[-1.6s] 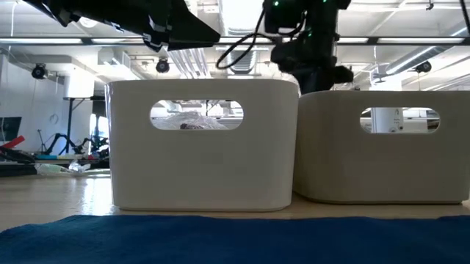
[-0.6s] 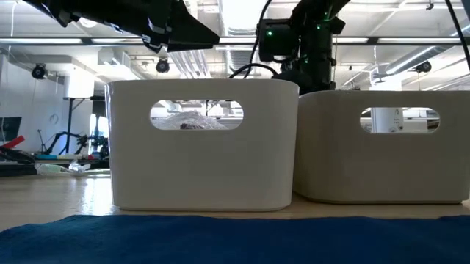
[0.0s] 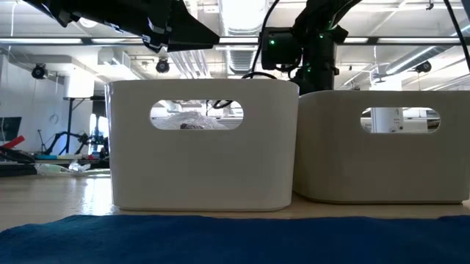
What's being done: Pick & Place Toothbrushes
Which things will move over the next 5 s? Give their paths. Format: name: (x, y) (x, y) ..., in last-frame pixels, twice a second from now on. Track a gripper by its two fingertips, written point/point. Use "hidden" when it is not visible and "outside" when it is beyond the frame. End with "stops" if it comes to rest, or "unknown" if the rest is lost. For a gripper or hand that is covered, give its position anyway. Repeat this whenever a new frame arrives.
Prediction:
robot's left gripper: (212, 45)/(218, 41) (212, 45)/(218, 41) (212, 45)/(218, 41) (212, 45)/(217, 41) (209, 53)/(215, 50) (166, 83)/(170, 85) (82, 104)/(91, 105) outside outside outside outside
robot's right gripper: (313, 148)/(316, 148) (304, 140)/(313, 142) (307, 101)/(317, 105) (318, 69)/(324, 70) (342, 51)/(345, 51) (361, 85)/(362, 85) (369, 99)/(371, 97) (360, 94)/(362, 93) (357, 93)/(358, 92) stops

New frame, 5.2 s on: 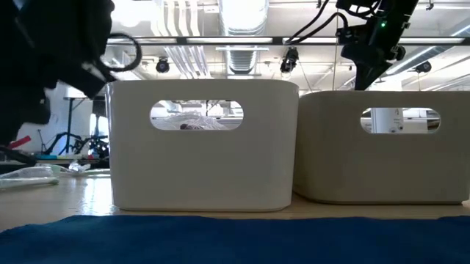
pale gray toothbrush: (21, 183) (21, 183) (21, 183) (21, 183) (19, 184) (17, 184) (26, 174) (73, 121) (121, 73) (169, 39) (207, 26)
clear plastic packet: (25, 175) (25, 175) (25, 175) (25, 175) (20, 177) (16, 179) stops
robot's left gripper: (6, 126)/(2, 142) (67, 128)/(36, 133) (29, 143)/outside (17, 174)/outside (11, 193)/outside (3, 194)/outside (24, 188)/(16, 188) (75, 140)/(75, 140) (135, 73)/(135, 73) (184, 23)/(184, 23) (206, 20)/(206, 20)

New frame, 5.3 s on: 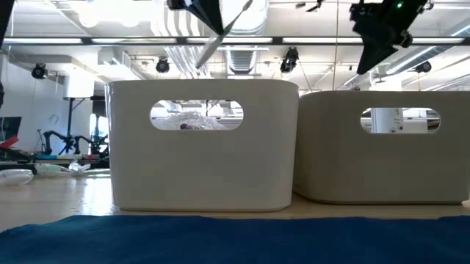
pale gray toothbrush: (224, 33) (215, 66) (205, 100) hidden hidden hidden hidden hidden hidden hidden hidden
robot's left gripper: (218, 33)/(218, 33) (221, 51)/(221, 51) (209, 90)/(209, 90) (211, 110)/(211, 110) (217, 128)/(217, 128) (215, 138)/(215, 138) (215, 139)/(222, 136) (226, 124)/(239, 113) (222, 92)/(235, 79) (205, 55)/(215, 47) (181, 27)/(190, 26)
robot's right gripper: (358, 75)/(359, 75) (352, 57)/(353, 57) (348, 51)/(349, 52) (348, 51)/(350, 52) (349, 53)/(350, 53) (350, 53)/(351, 54) (351, 56)/(352, 57) (351, 56)/(352, 57) (355, 59)/(356, 60) (364, 70)/(366, 70) (368, 72)/(371, 74)

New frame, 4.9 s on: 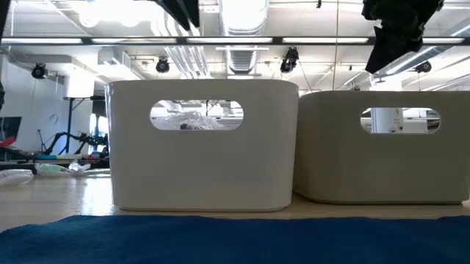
robot's left gripper: (187, 30)/(195, 28) (157, 50)/(167, 53) (169, 91)/(178, 94) (175, 90)/(182, 94) (183, 87)/(189, 91) (183, 87)/(189, 90) (183, 88)/(189, 91) (183, 88)/(188, 92) (183, 89)/(188, 92) (184, 90)/(189, 93) (207, 71)/(211, 67)
robot's right gripper: (367, 71)/(369, 73) (410, 87)/(411, 88) outside outside outside outside outside outside outside outside outside

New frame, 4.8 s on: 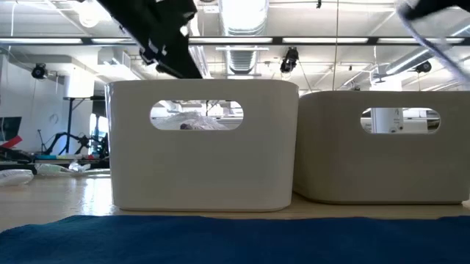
dark toothbrush in clear wrapper: (433, 47) (380, 31) (361, 13) (317, 3) (311, 4) (302, 6) (297, 7) (287, 7) (264, 10) (241, 12) (223, 28)
robot's left gripper: (196, 82)/(201, 81) (229, 46)/(234, 36) (249, 24)/(248, 11) outside outside outside outside outside outside (255, 10)/(258, 4) outside
robot's right gripper: (414, 22)/(414, 22) outside outside outside outside outside outside outside outside outside (358, 3)/(364, 9)

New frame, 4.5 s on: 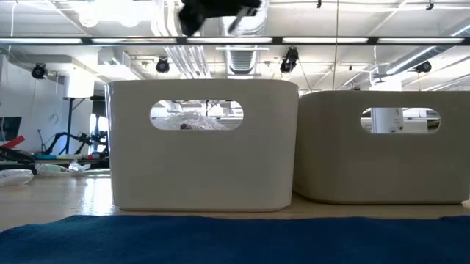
dark toothbrush in clear wrapper: (241, 12) (223, 28) (205, 44) (187, 60) (188, 82) (190, 105) (192, 121) (192, 127) stops
robot's left gripper: (255, 10)/(258, 4) outside (243, 61)/(250, 55) (187, 76)/(196, 71) (187, 100)/(196, 95) (193, 107)/(202, 103) (187, 139)/(195, 136) (186, 142)/(201, 135) (179, 127)/(199, 115) (189, 43)/(204, 26) (171, 22)/(183, 15)
robot's right gripper: outside (358, 3)/(364, 9) (359, 12)/(365, 14) (359, 20)/(364, 20) stops

